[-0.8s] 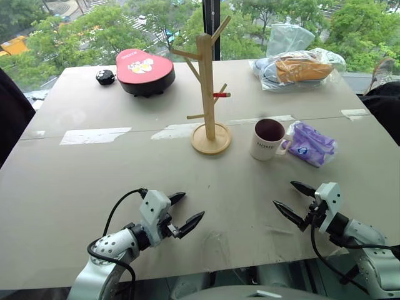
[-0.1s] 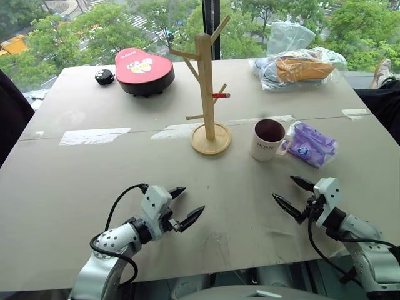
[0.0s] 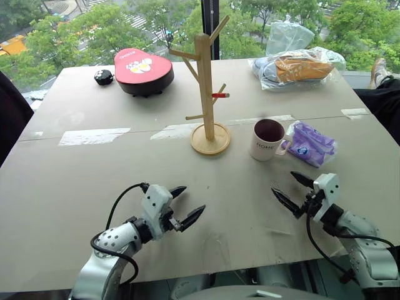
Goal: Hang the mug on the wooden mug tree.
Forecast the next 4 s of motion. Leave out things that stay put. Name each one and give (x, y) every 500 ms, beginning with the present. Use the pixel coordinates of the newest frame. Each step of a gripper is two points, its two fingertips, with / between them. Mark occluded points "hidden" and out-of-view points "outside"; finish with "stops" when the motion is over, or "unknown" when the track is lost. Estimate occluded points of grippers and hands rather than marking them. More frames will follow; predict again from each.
pale pink HOME mug: (268, 139) (268, 139) (271, 145) (273, 127) (256, 113) (235, 113) (221, 120) (210, 118) (217, 118)
purple tissue pack: (311, 144) (314, 138) (312, 136) stops
left gripper: (187, 187)/(206, 205) (211, 169)/(226, 197) (211, 167)/(226, 196) (202, 152)/(222, 173) (184, 127)/(212, 145) (180, 123)/(209, 140) (180, 125)/(209, 141) (184, 131)/(212, 148) (188, 190)/(209, 208)
right gripper: (290, 171)/(271, 187) (303, 144)/(281, 152) (293, 145)/(282, 152) (289, 118)/(286, 126) (264, 88)/(262, 95) (238, 85)/(238, 92) (222, 81)/(221, 94) (246, 61)/(241, 96) (276, 175)/(261, 194)

